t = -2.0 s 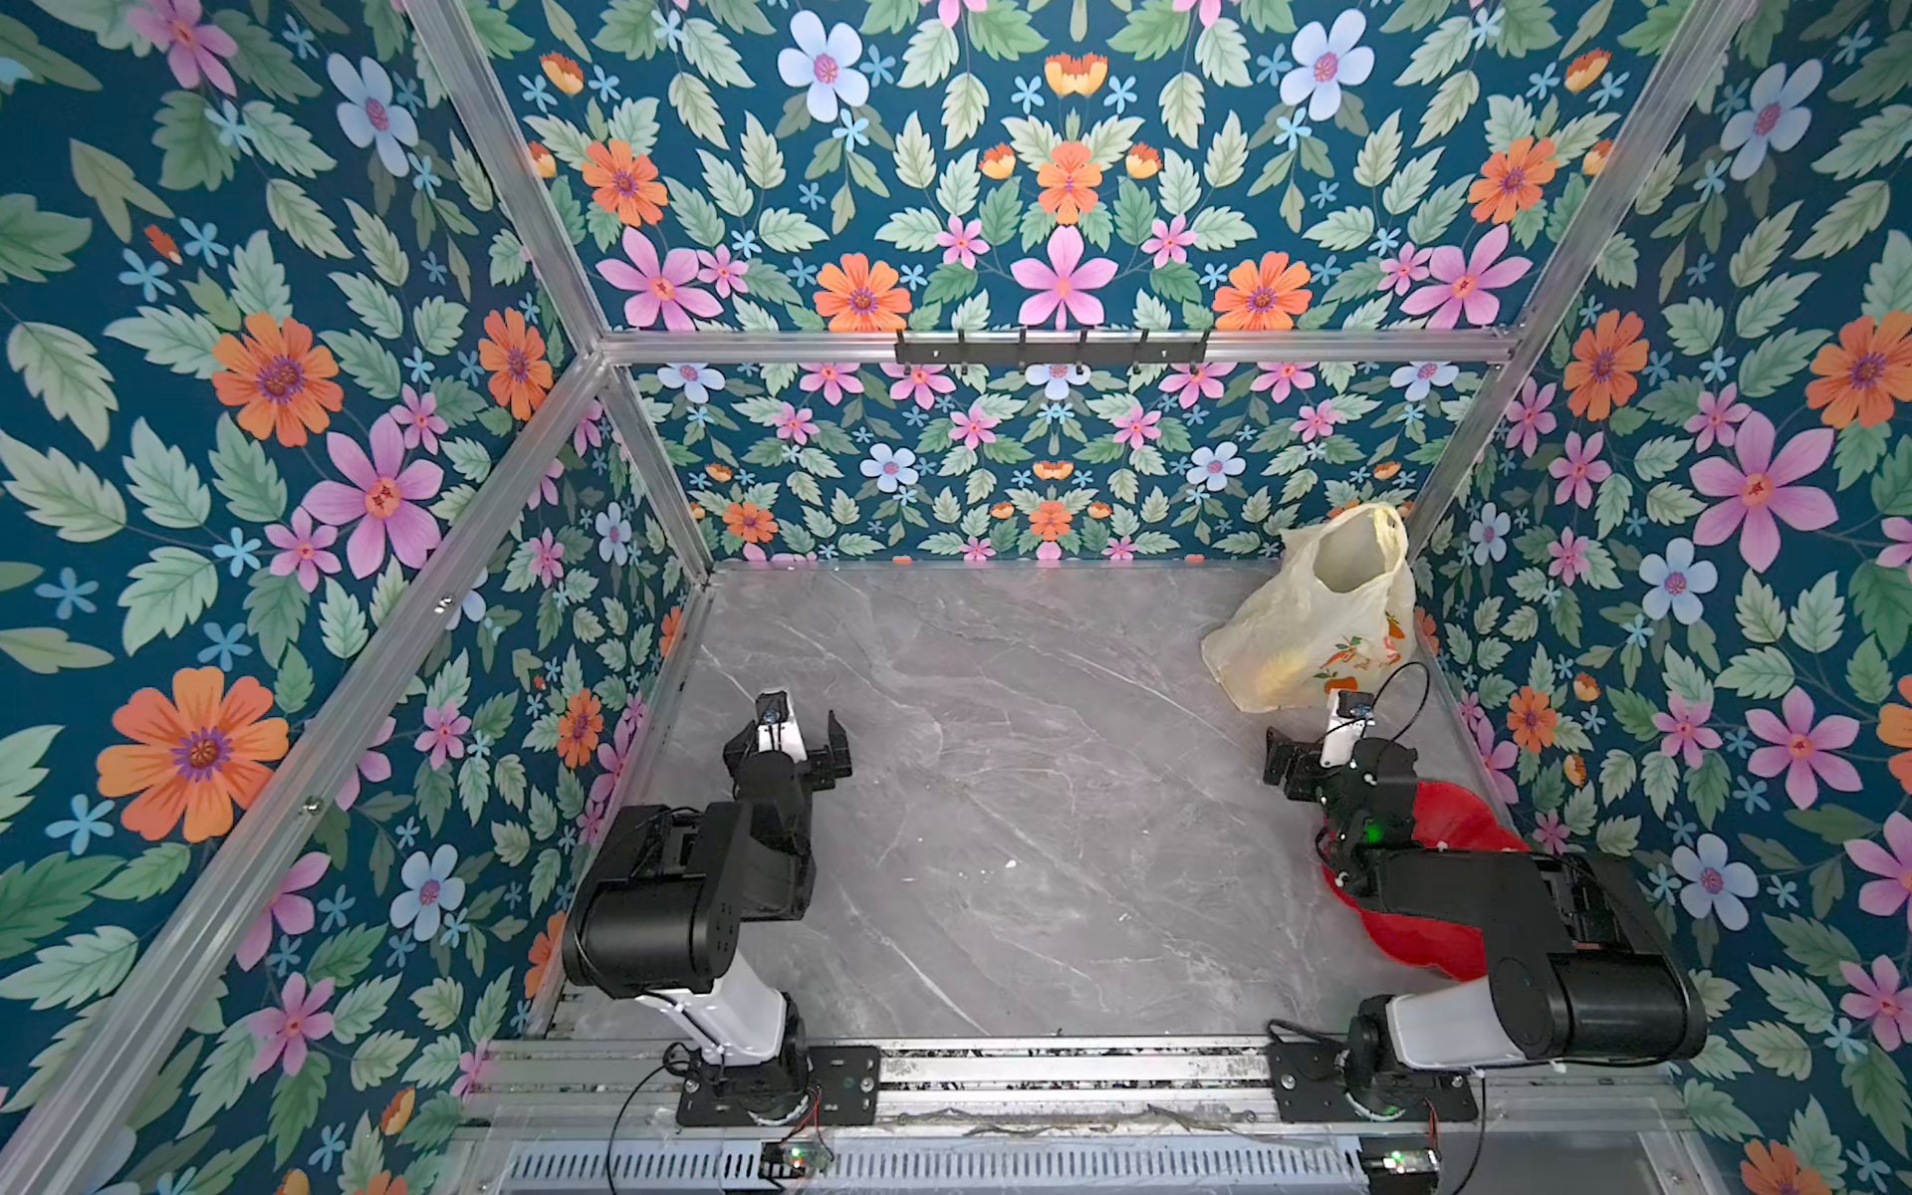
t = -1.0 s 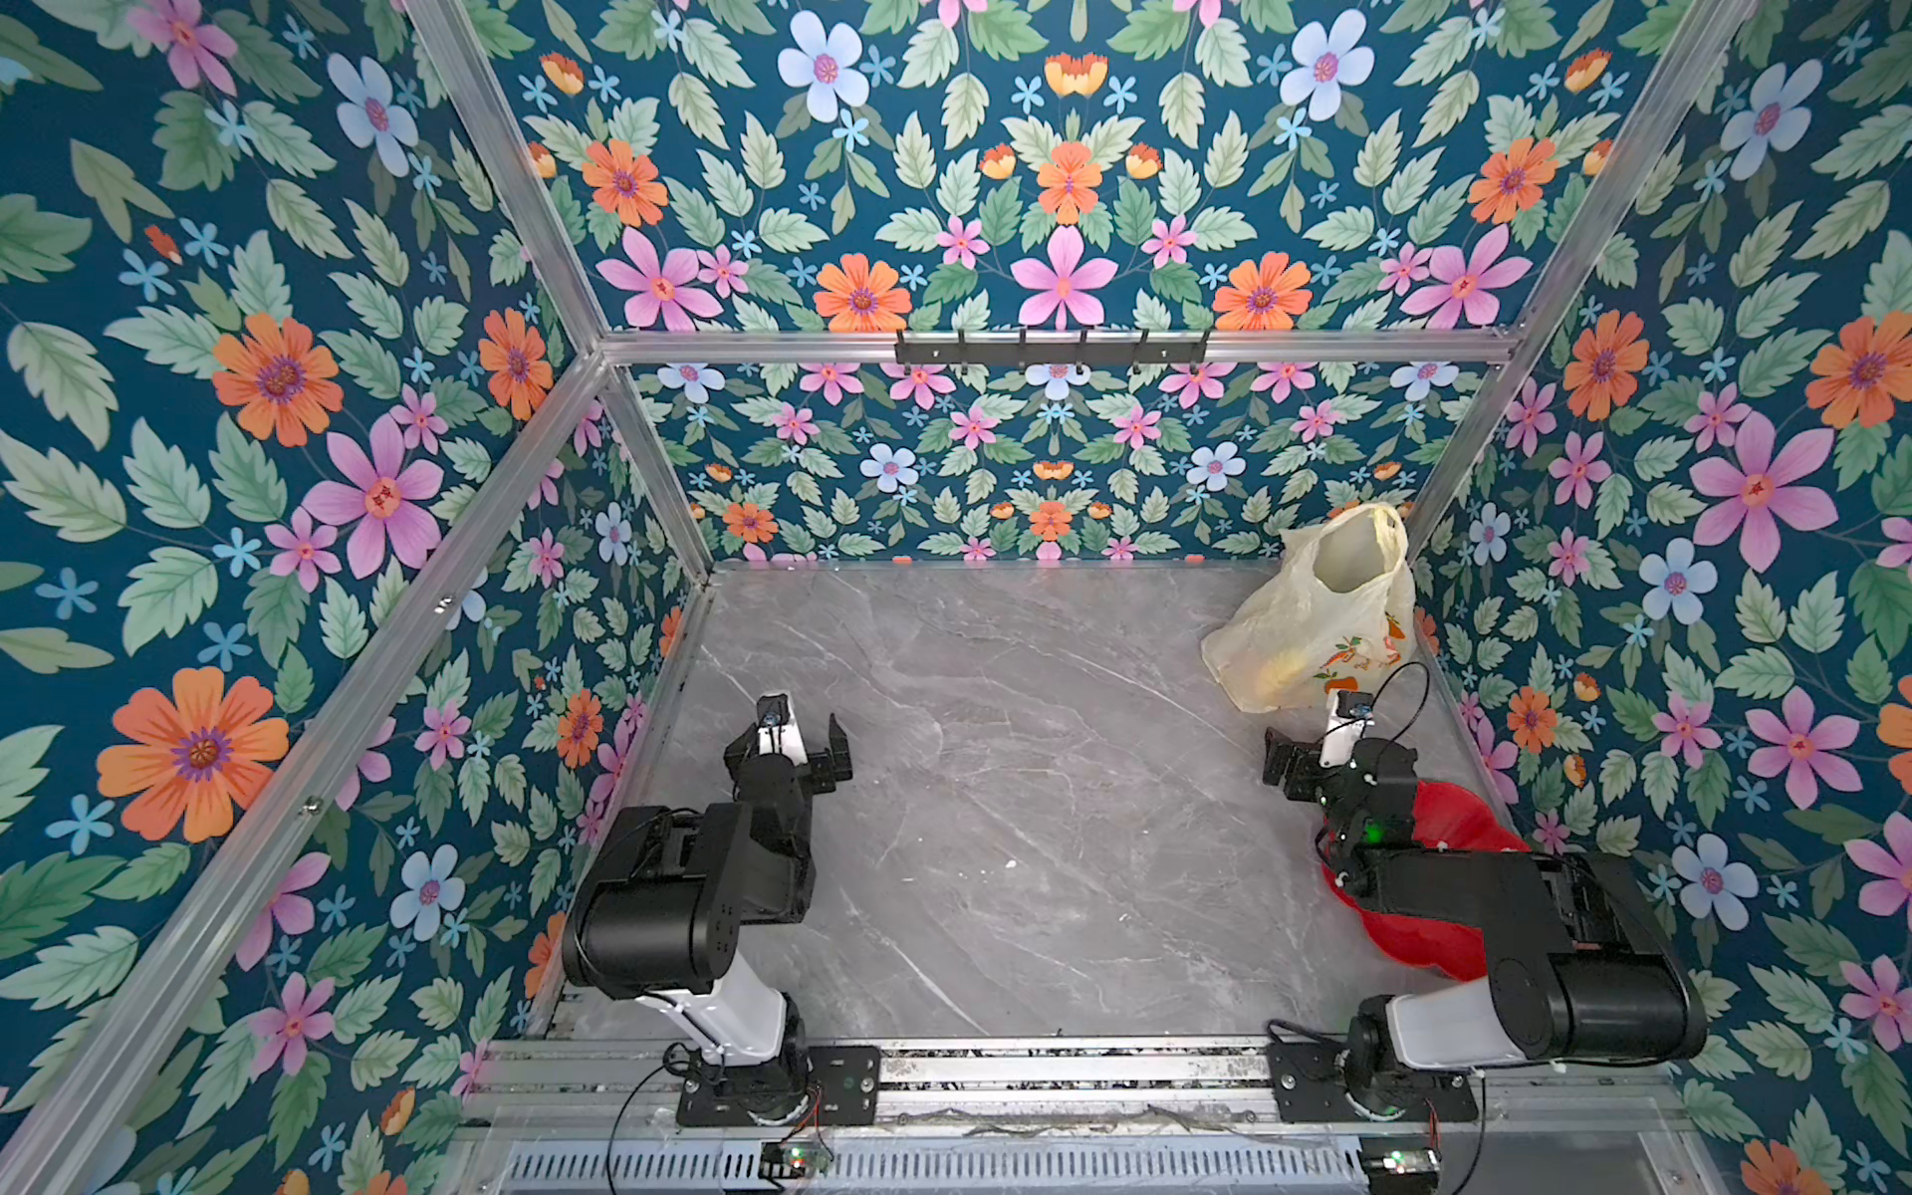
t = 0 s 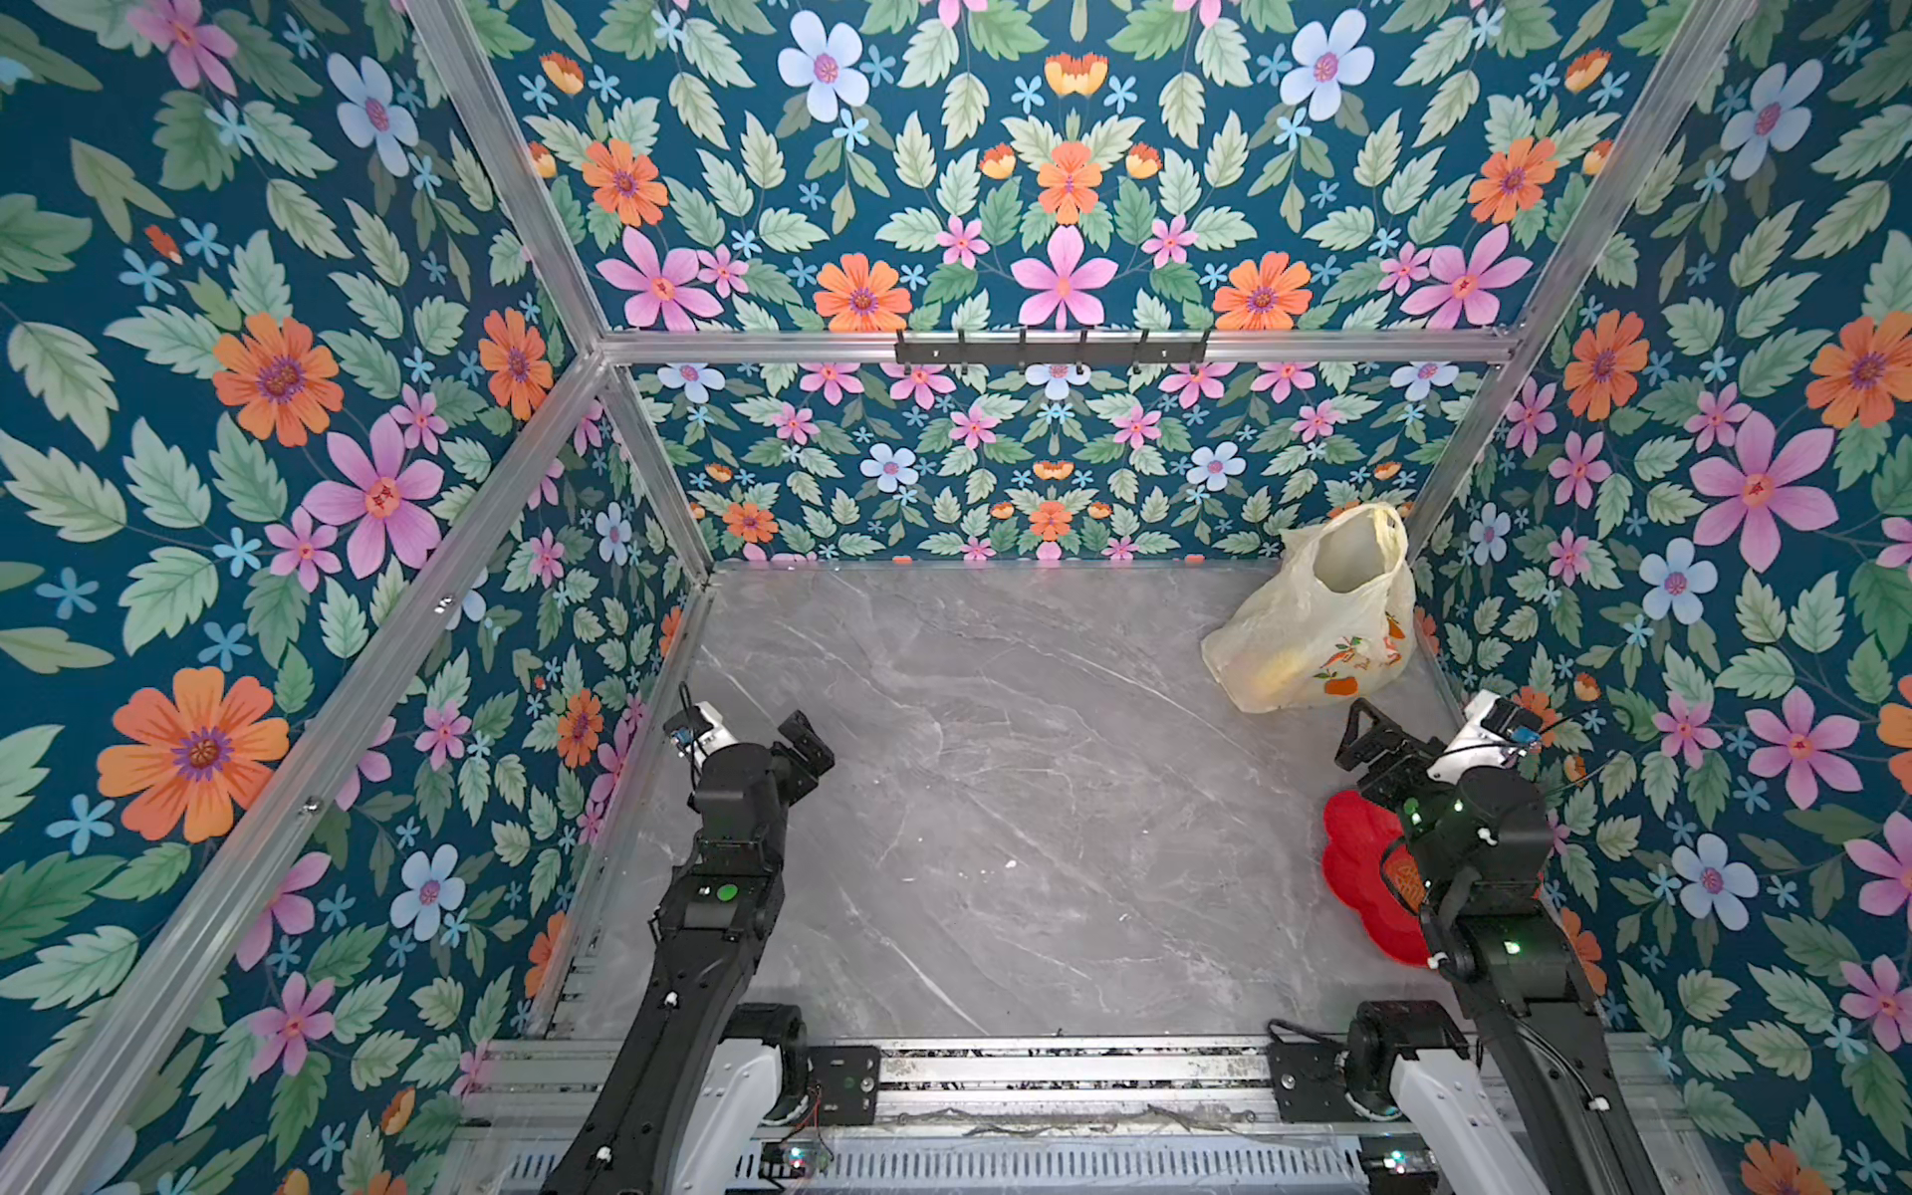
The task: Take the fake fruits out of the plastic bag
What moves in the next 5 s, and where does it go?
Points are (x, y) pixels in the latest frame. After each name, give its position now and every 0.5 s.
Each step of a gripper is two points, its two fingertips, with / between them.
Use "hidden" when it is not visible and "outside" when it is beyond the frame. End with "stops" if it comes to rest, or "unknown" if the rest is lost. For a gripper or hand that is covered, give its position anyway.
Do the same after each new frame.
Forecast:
cream plastic bag with orange print: (1314, 615) (1314, 615) (1314, 615) (1311, 615) (1309, 597) (1189, 636) (1157, 660) (1125, 685) (1105, 699) stops
yellow fake lemon: hidden hidden hidden hidden hidden (1201, 633) (1169, 655) (1137, 677) (1117, 690) stops
robot's left gripper: (740, 763)/(802, 718) (843, 761)/(908, 747) (851, 769)/(921, 763) (848, 766)/(919, 759) (841, 766)/(912, 757) (819, 769)/(891, 755) (812, 772)/(885, 755) (849, 704)/(922, 696) (941, 659)/(1016, 670) (970, 693)/(1042, 686) (1008, 698)/(1033, 692)
robot's right gripper: (1352, 703)/(1422, 740) (1324, 658)/(1390, 695) (1326, 616)/(1375, 642) (1322, 607)/(1332, 611) (1237, 610)/(1240, 611) (1071, 659)/(1075, 659) (984, 739)/(1022, 722) (1095, 773)/(1156, 749) (1161, 781)/(1232, 765) (1149, 787)/(1222, 769) (1135, 760)/(1207, 751)

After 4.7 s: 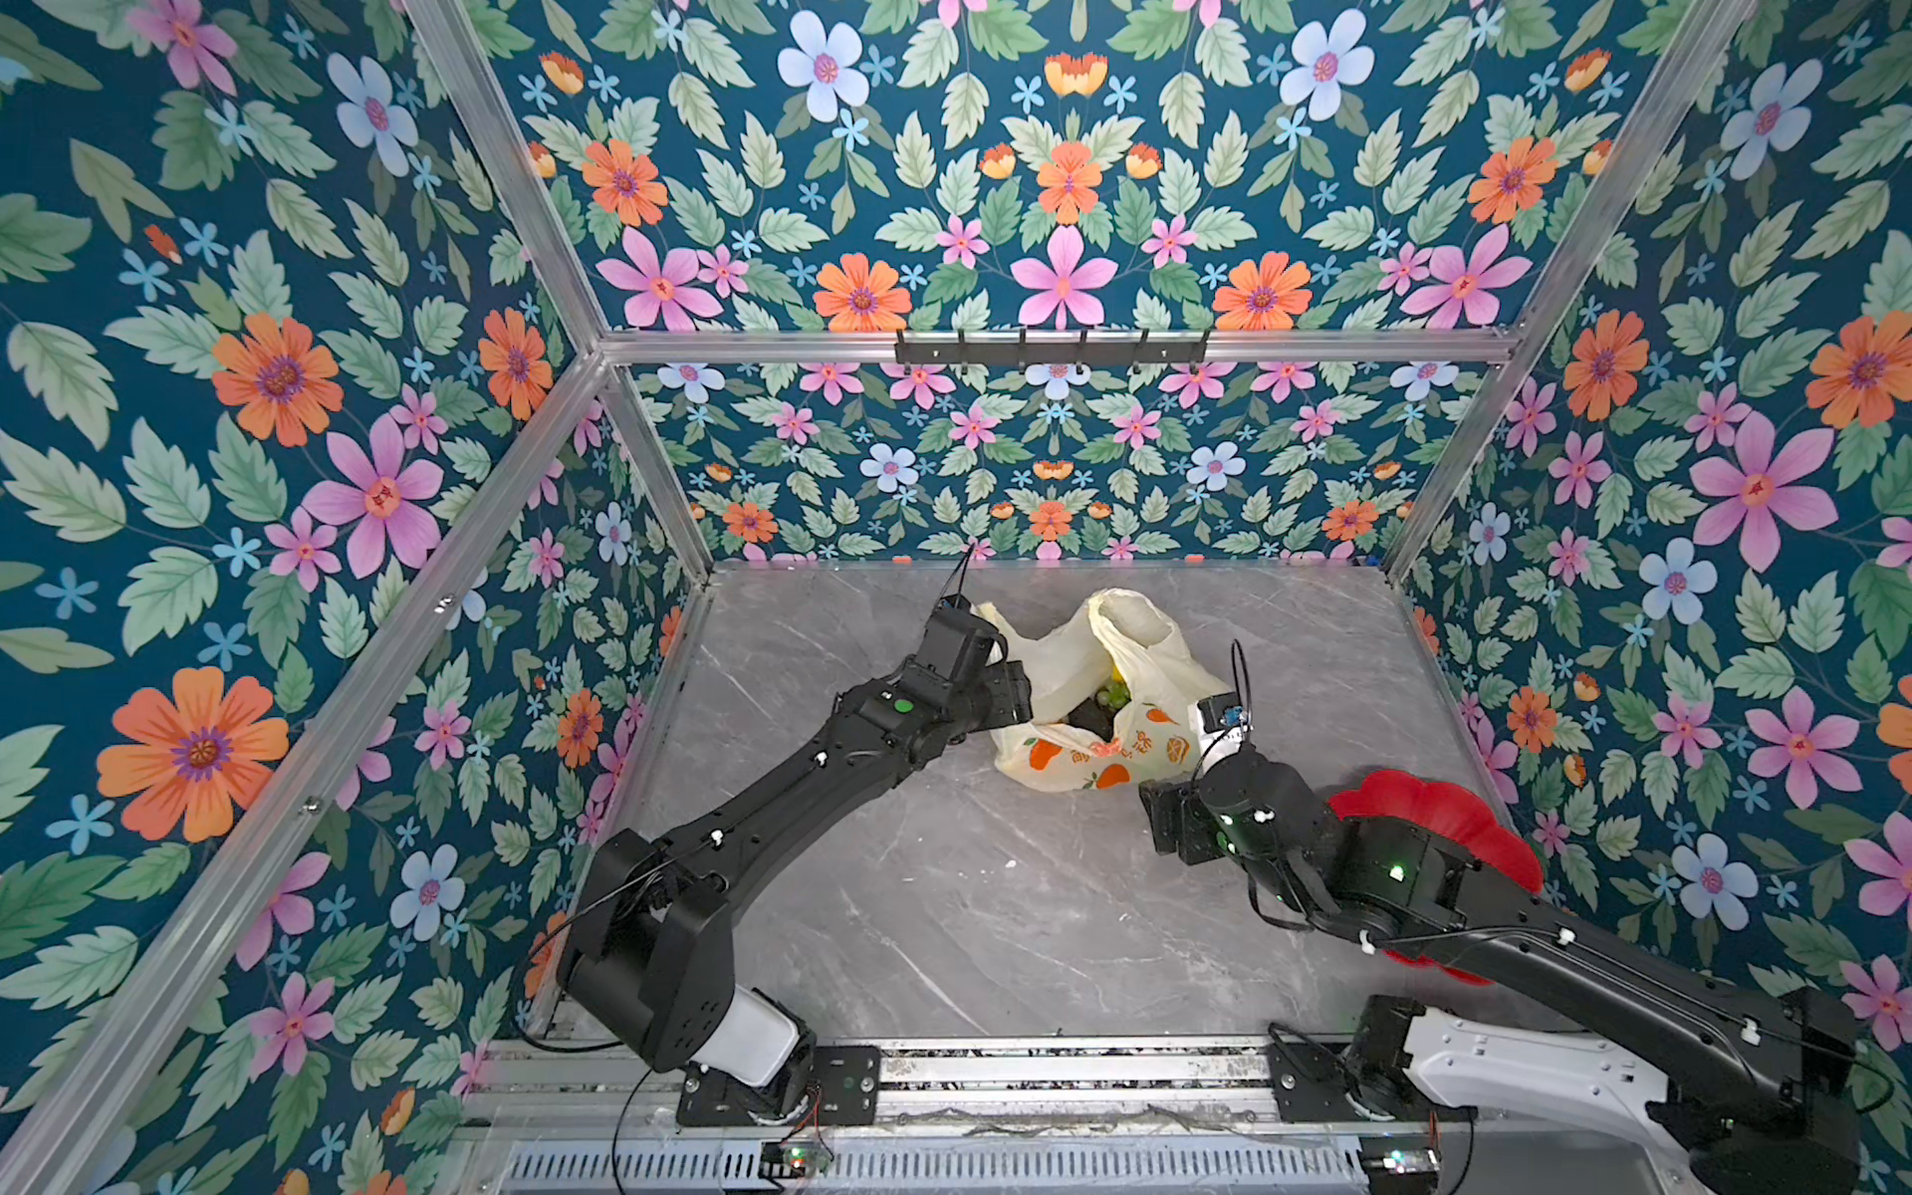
cream plastic bag with orange print: (1105, 699) (1098, 697) (1095, 690) (1099, 690) (1097, 705) (1094, 706) (1086, 717) (1076, 732) (1066, 747) stops
green fake grapes: hidden hidden hidden hidden (1147, 702) (1152, 697) (1144, 708) (1132, 723) (1120, 738) stops
dark fake avocado: (1087, 717) (1087, 716) (1085, 711) (1075, 713) (1070, 721) (1072, 716) (1064, 721) (1055, 730) (1045, 739) (1043, 741) hidden
robot's left gripper: (980, 697)/(1030, 689) (1024, 692)/(1032, 690) (1023, 683)/(1023, 683) (1007, 693)/(1007, 693) (982, 674)/(1034, 665) (984, 690)/(1005, 689) (953, 621)/(953, 621) (929, 757)/(931, 757) (860, 753)/(919, 730) (809, 692)/(887, 688) (954, 719)/(1025, 749)
robot's right gripper: (1140, 790)/(1210, 774) (1123, 731)/(1199, 721) (1133, 634)/(1211, 635) (1159, 625)/(1209, 629) (1194, 666)/(1198, 667) (1202, 667)/(1206, 668) (1189, 621)/(1192, 623) (1183, 777)/(1184, 779) stops

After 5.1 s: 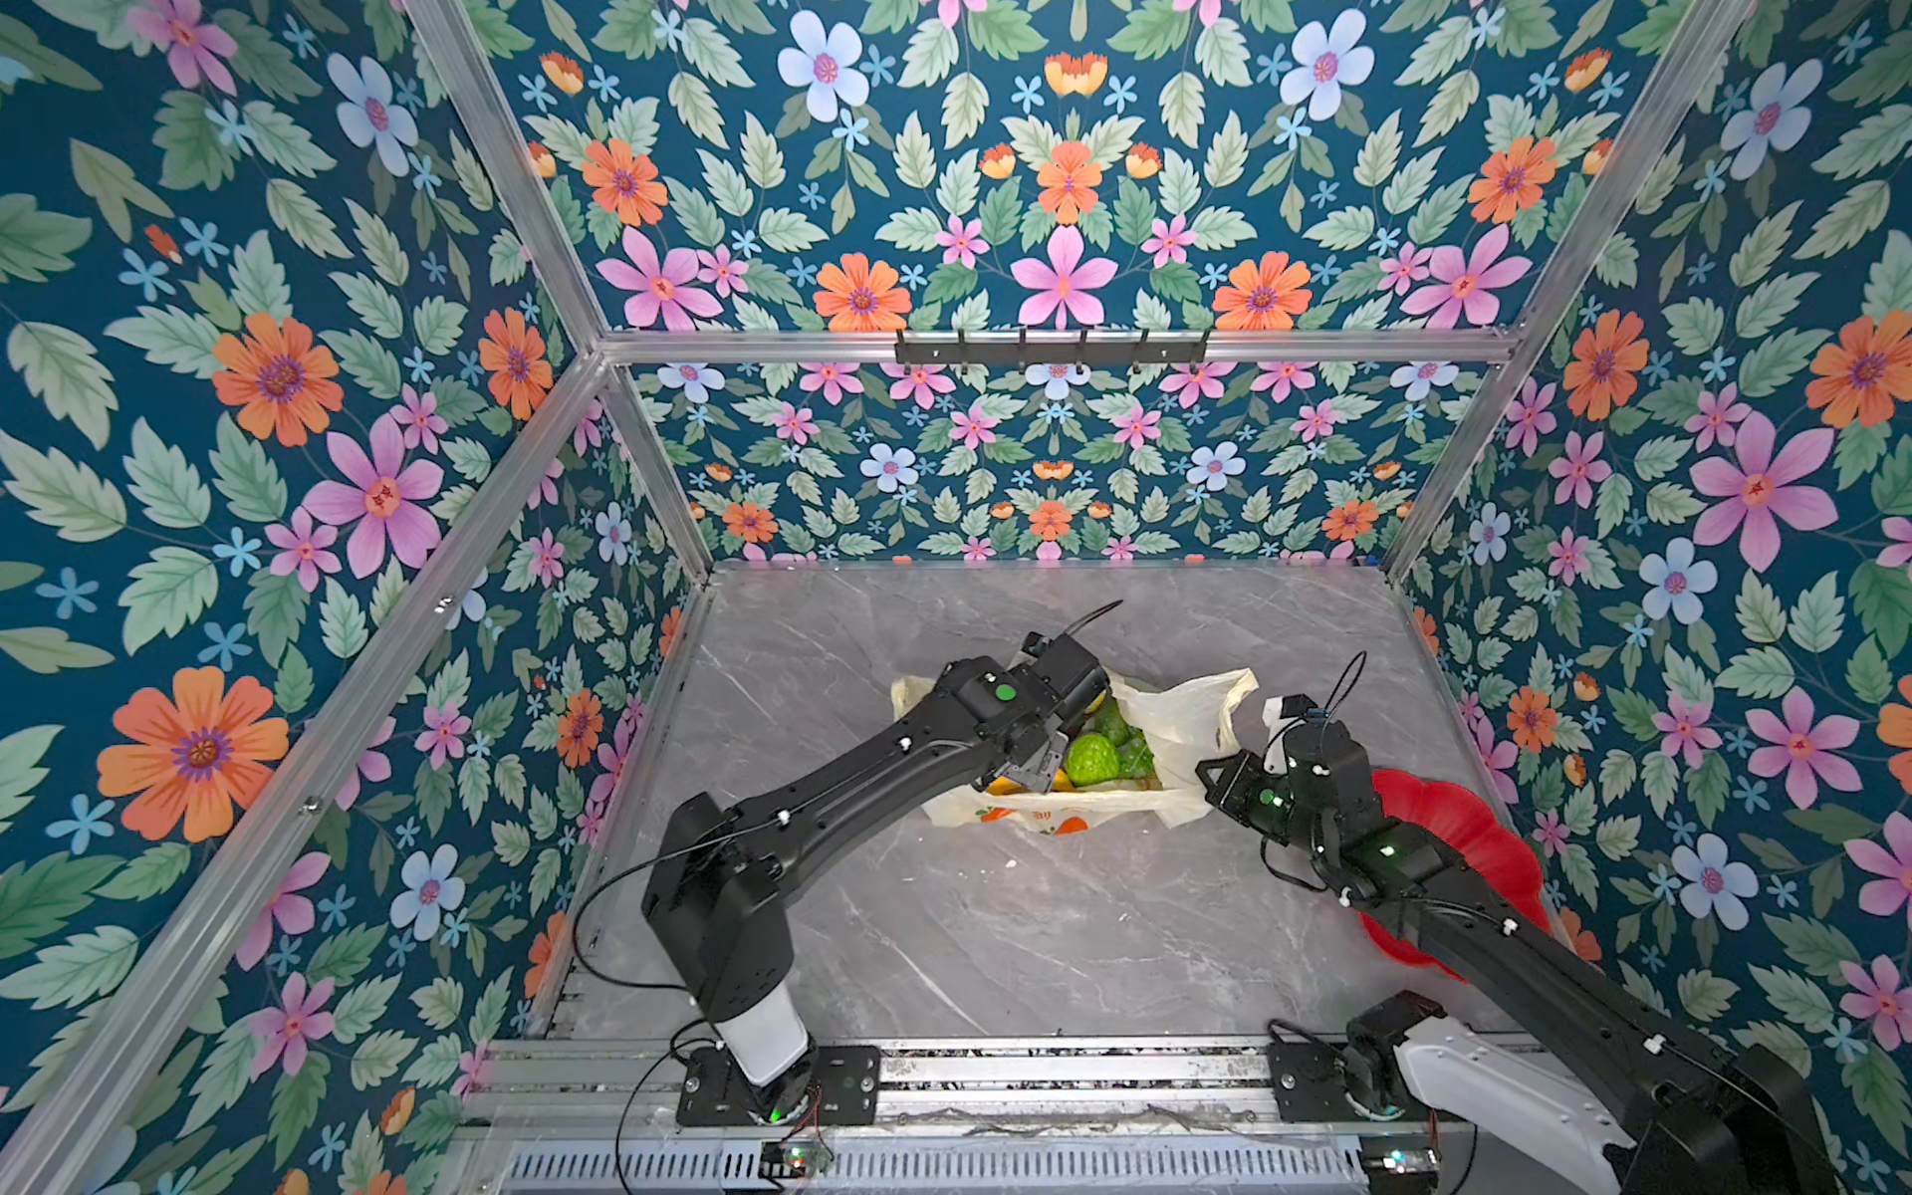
cream plastic bag with orange print: (1070, 750) (1076, 750) (1075, 739) (1078, 734) (1081, 735) (1080, 735) (1063, 719) (1047, 708) (1050, 727) stops
green fake grapes: (1126, 741) (1128, 745) (1131, 734) (1132, 726) (1132, 726) (1132, 729) (1119, 716) (1105, 704) (1112, 727) stops
dark fake avocado: hidden (1040, 741) hidden (1019, 735) (1019, 735) (1016, 732) (1013, 729) hidden (1004, 723) hidden hidden
robot's left gripper: (954, 725)/(1025, 758) (924, 750)/(975, 771) (926, 725)/(926, 725) (945, 686)/(945, 686) (958, 694)/(958, 694) (962, 688)/(962, 688) (913, 674)/(913, 674) (915, 636)/(916, 636) (872, 703)/(937, 692) (935, 678)/(995, 671) (899, 729)/(961, 718)
robot's right gripper: (1195, 768)/(1198, 770) (1201, 766)/(1203, 768) (1225, 744)/(1227, 746) (1211, 742)/(1230, 753) (1211, 720)/(1288, 726) (1142, 711)/(1220, 692) (1164, 664)/(1173, 663) (1160, 662)/(1164, 663) (1135, 709)/(1139, 709) (1117, 734)/(1120, 734) (1126, 736)/(1129, 736)

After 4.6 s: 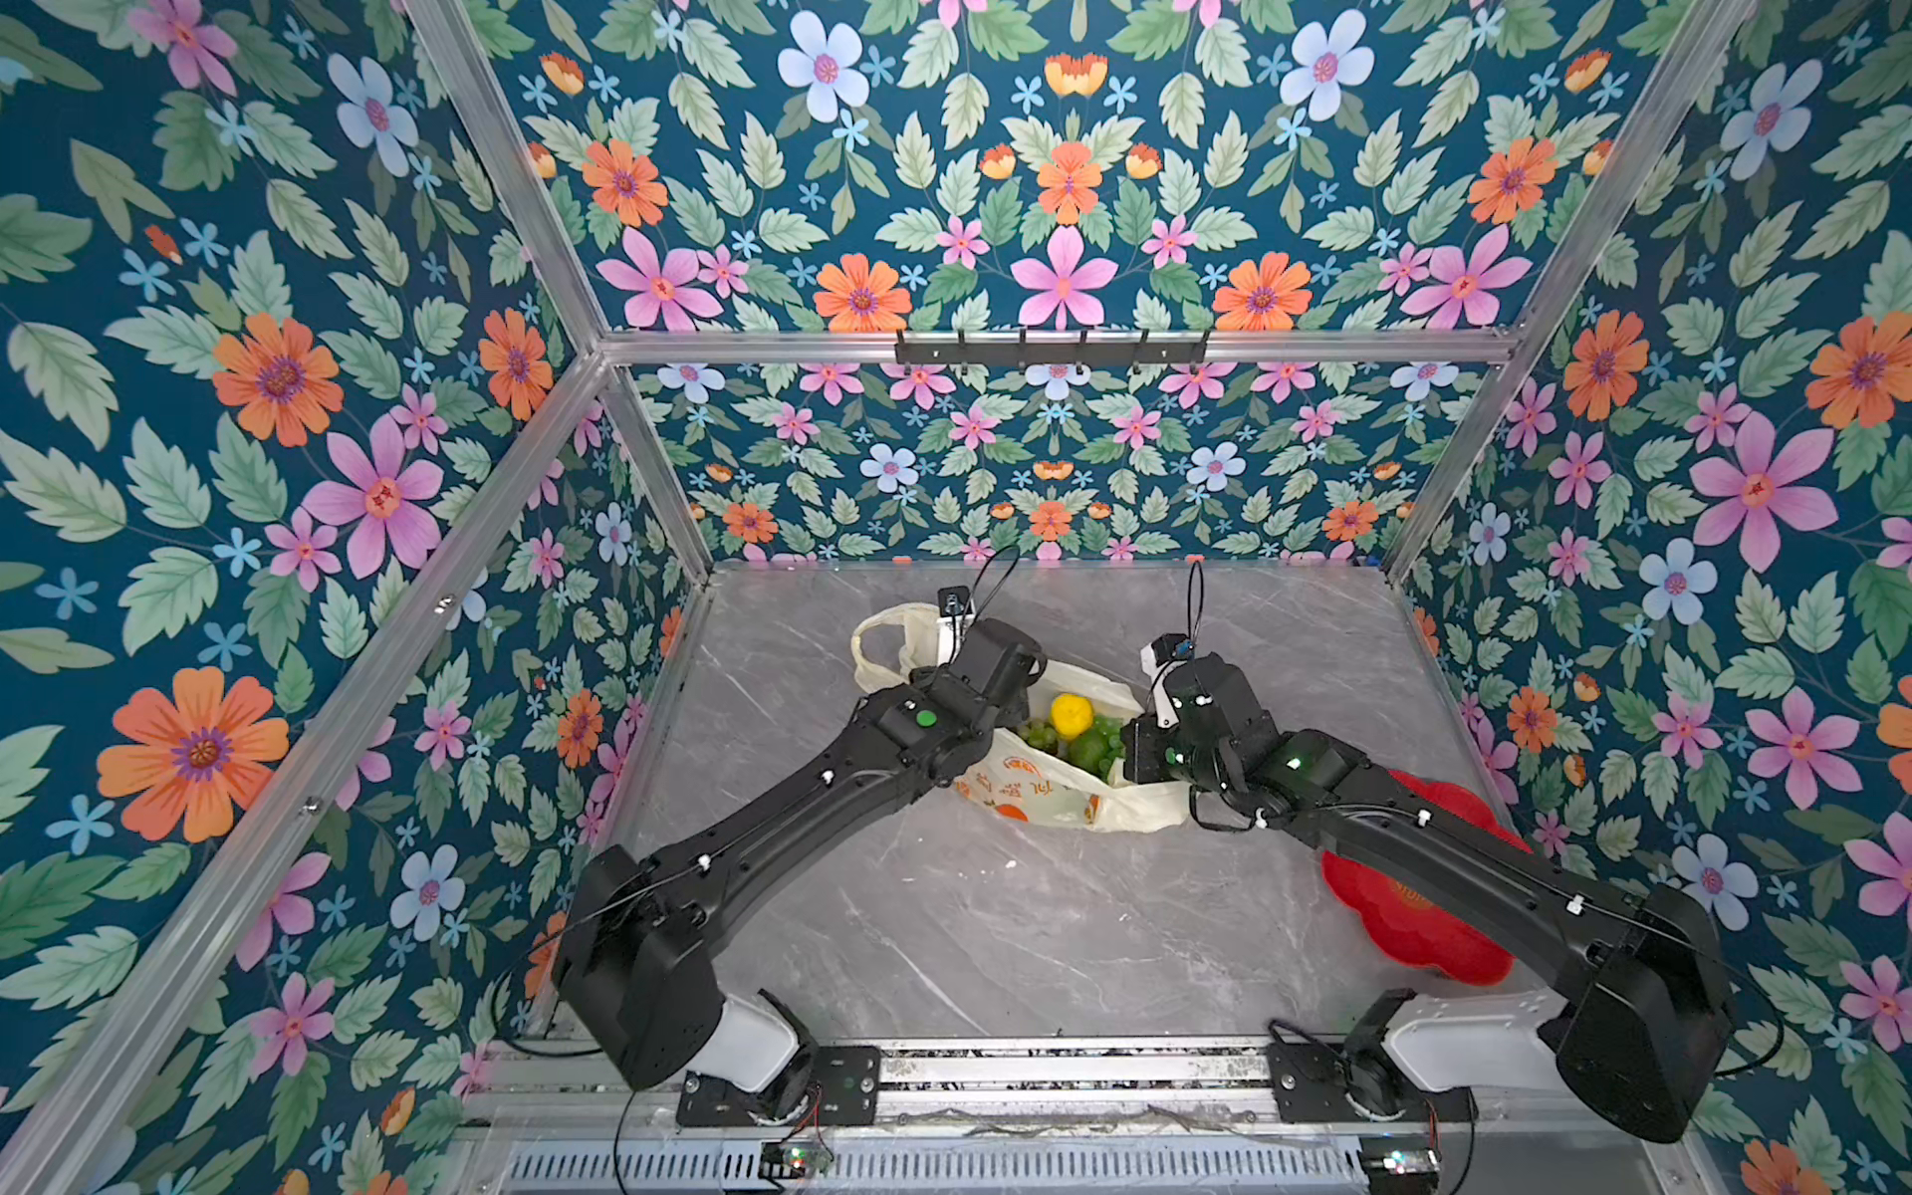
yellow fake lemon: (1070, 714) (1070, 715) (1070, 717) hidden hidden (1040, 696) (1036, 693) (1034, 690) hidden (1034, 699) (1037, 699)
green fake grapes: (1108, 741) (1112, 738) (1117, 735) hidden hidden hidden hidden (1064, 705) (1096, 720) stops
robot's left gripper: (945, 681)/(1005, 674) (883, 737)/(953, 724) (884, 742)/(917, 733) (882, 787)/(882, 787) (934, 776)/(934, 776) (952, 785)/(952, 785) (957, 769)/(957, 769) (966, 775)/(966, 775) (932, 785)/(933, 785) (887, 805)/(933, 791) (890, 746)/(960, 751)
robot's right gripper: (1121, 734)/(1124, 734) (1125, 738)/(1127, 738) (1138, 734)/(1142, 734) (1154, 657)/(1157, 659) (1099, 604)/(1116, 614) (1107, 651)/(1159, 655) (1052, 695)/(1106, 688) (1101, 691)/(1145, 686) (1166, 745)/(1169, 746) (1151, 726)/(1153, 726) (1151, 717)/(1153, 718)

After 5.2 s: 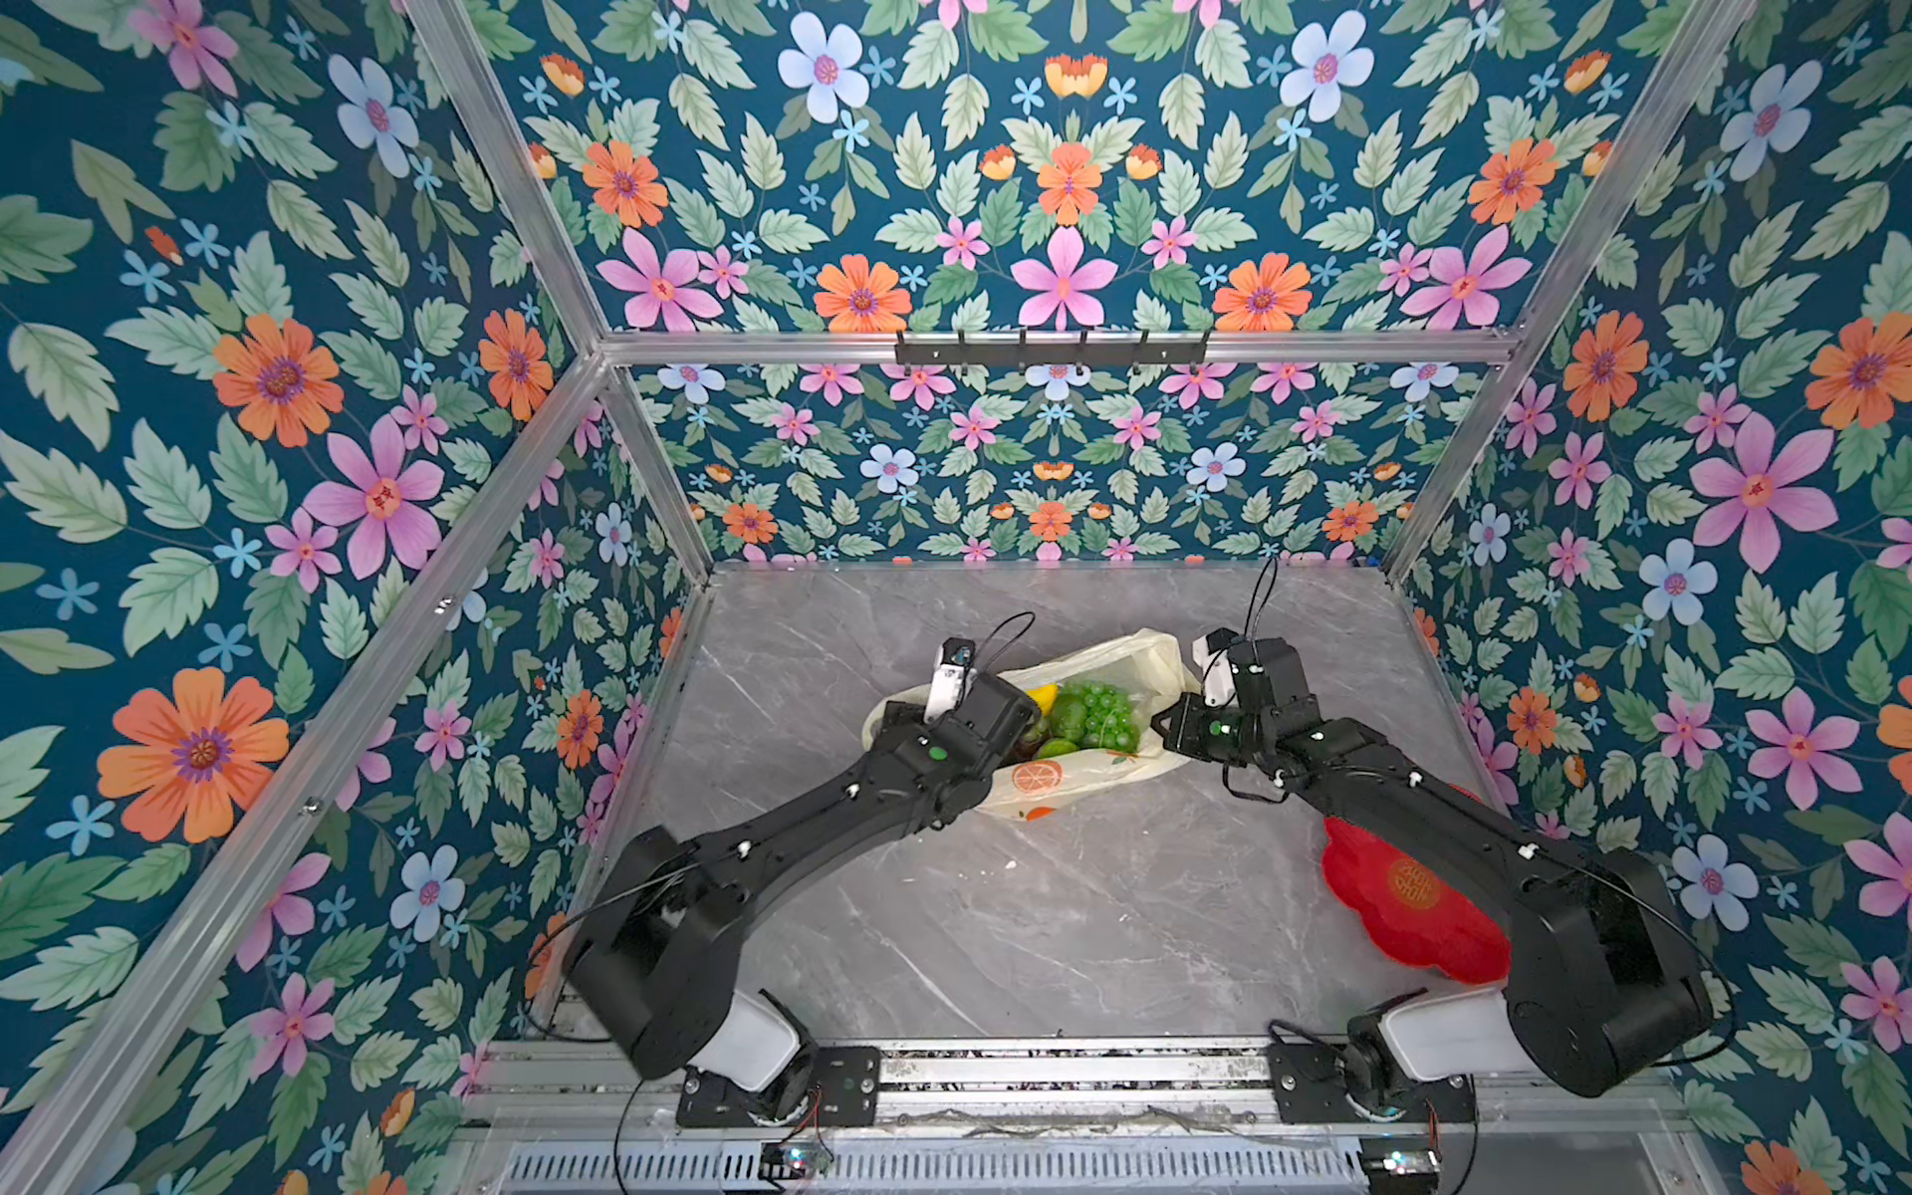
robot's left gripper: (896, 713)/(957, 721) (879, 692)/(880, 692) (882, 684)/(926, 674) (902, 714)/(961, 696) (900, 731)/(906, 729) (887, 777)/(888, 777) (892, 774)/(892, 774) (889, 770)/(889, 770) (858, 798)/(858, 798) (909, 788)/(909, 788) (850, 789)/(906, 774)
robot's right gripper: (1151, 721)/(1154, 722) (1175, 737)/(1177, 738) (1144, 731)/(1146, 732) (1130, 753)/(1133, 753) (1159, 744)/(1161, 744) (1157, 738)/(1163, 741) (1127, 714)/(1190, 694) (1097, 724)/(1137, 690) (1140, 693)/(1142, 693) (1110, 658)/(1129, 660) (1112, 706)/(1176, 701)

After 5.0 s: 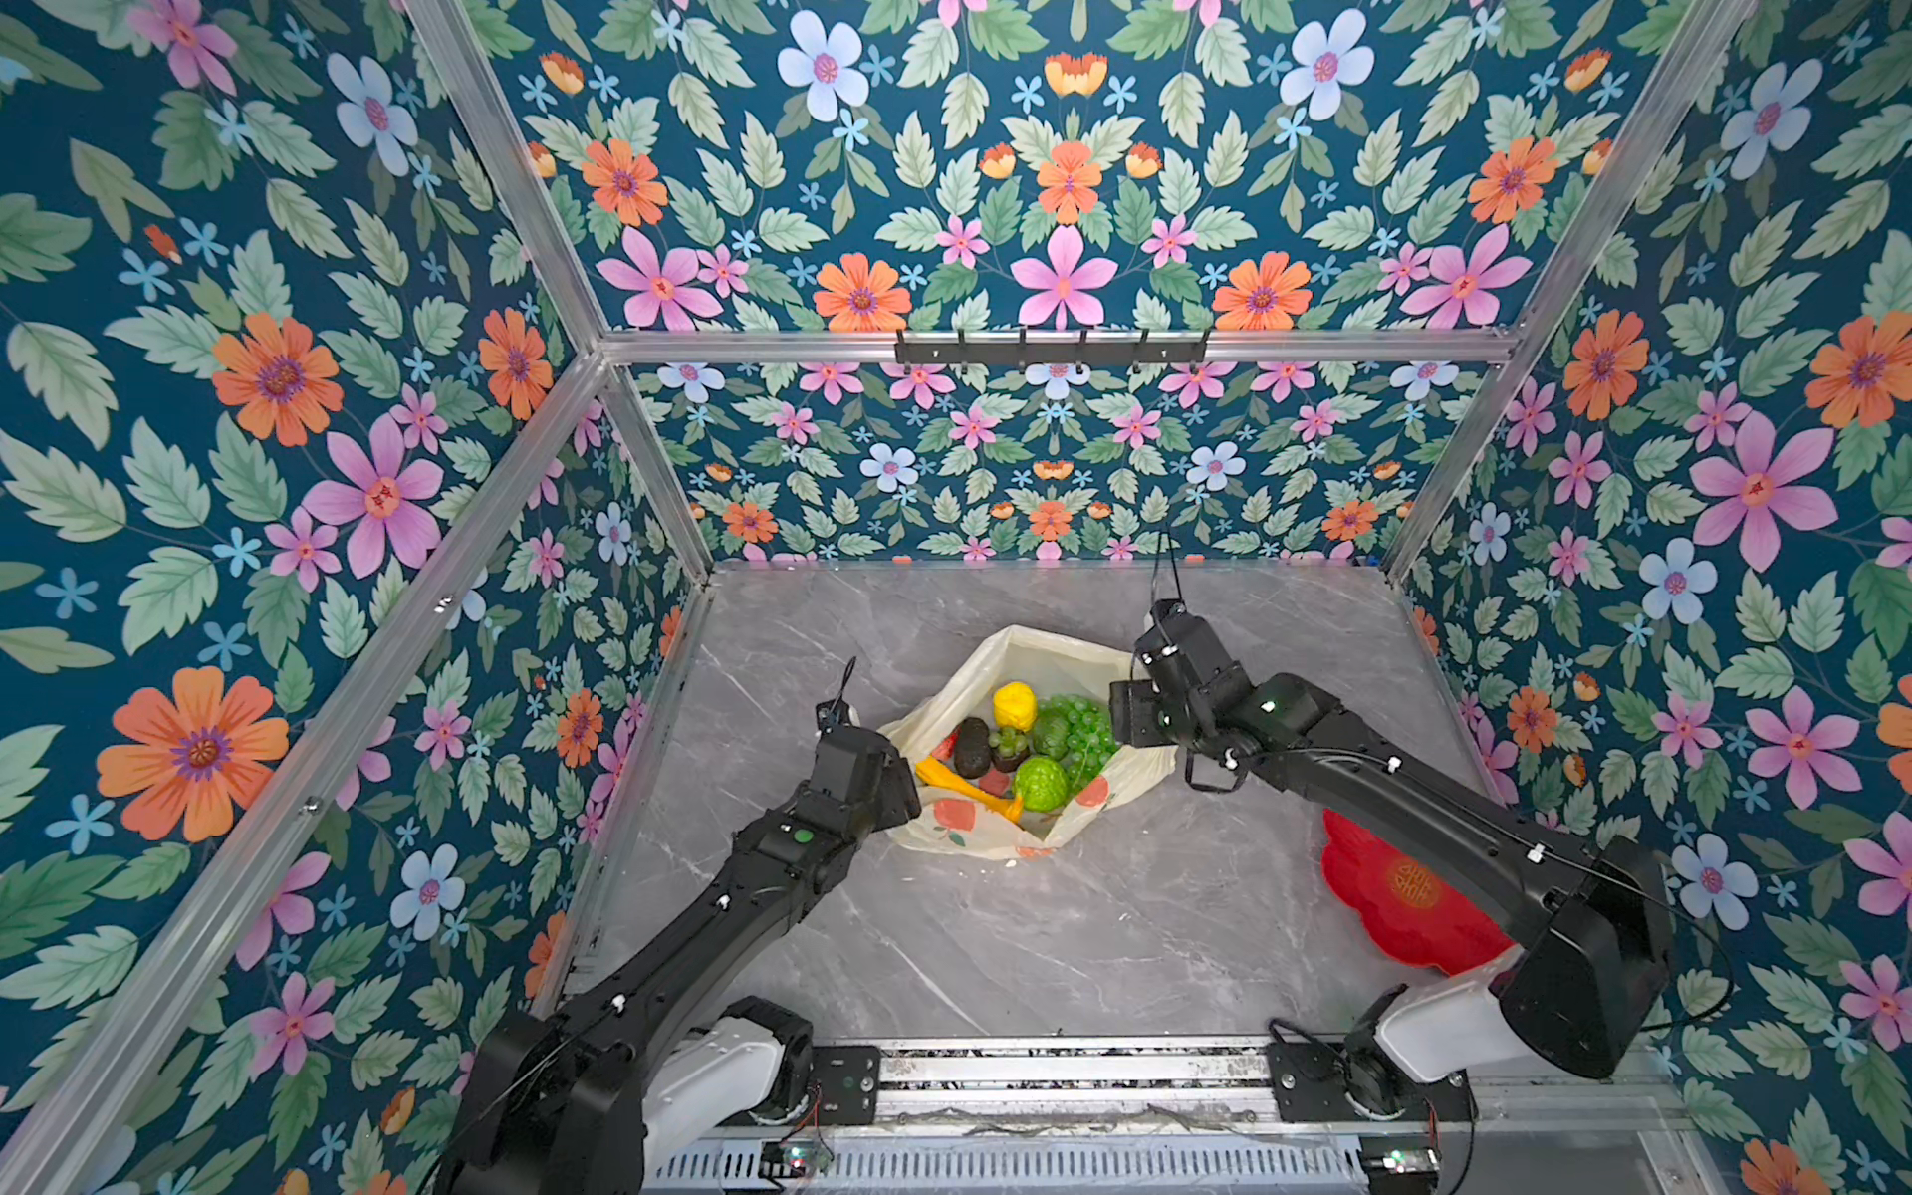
cream plastic bag with orange print: (1025, 744) (1014, 744) (995, 753) (982, 736) (977, 724) (979, 736) (975, 737) (965, 717) (950, 708) (965, 729) (969, 733)
yellow fake lemon: (1016, 705) (1014, 705) (1013, 705) (991, 711) (974, 700) (968, 697) (967, 701) (965, 696) (941, 684) (944, 696) (944, 700)
green fake grapes: (1079, 732) (1072, 732) (1079, 732) (1053, 721) (1039, 708) (1037, 709) (1038, 709) (1028, 696) (1010, 684) stops
round bumpy green fake fruit: (1040, 783) (1040, 783) (1040, 783) (1033, 774) (1024, 762) (1019, 756) (1019, 755) (1022, 753) (998, 741) stops
dark fake avocado: (971, 747) (971, 747) (971, 747) (960, 751) (947, 744) (941, 741) (941, 744) (941, 744) (917, 735) stops
yellow fake banana: (965, 786) (965, 786) (956, 783) hidden (950, 777) (948, 783) (953, 786) hidden (923, 768) (938, 777) (938, 779)
red fake fruit: (947, 747) (947, 747) (947, 735) (932, 746) (917, 741) (915, 739) (919, 743) (911, 741) (890, 735) (902, 753) (902, 755)
robot's left gripper: (850, 789)/(906, 774) (873, 721)/(948, 715) (878, 727)/(902, 723) (868, 731)/(868, 731) (873, 669)/(873, 669) (892, 722)/(892, 722) (883, 740)/(883, 740) (869, 695)/(869, 695) (867, 704)/(867, 704) (881, 746)/(881, 746) (878, 747)/(878, 747)
robot's right gripper: (1112, 706)/(1176, 701) (1110, 735)/(1179, 734) (1130, 743)/(1163, 746) (1115, 721)/(1118, 722) (1070, 667)/(1075, 668) (1071, 728)/(1132, 738) (1111, 764)/(1139, 768) (1060, 725)/(1074, 726) (1052, 717)/(1066, 718) (1056, 731)/(1105, 737) (1066, 746)/(1107, 751)

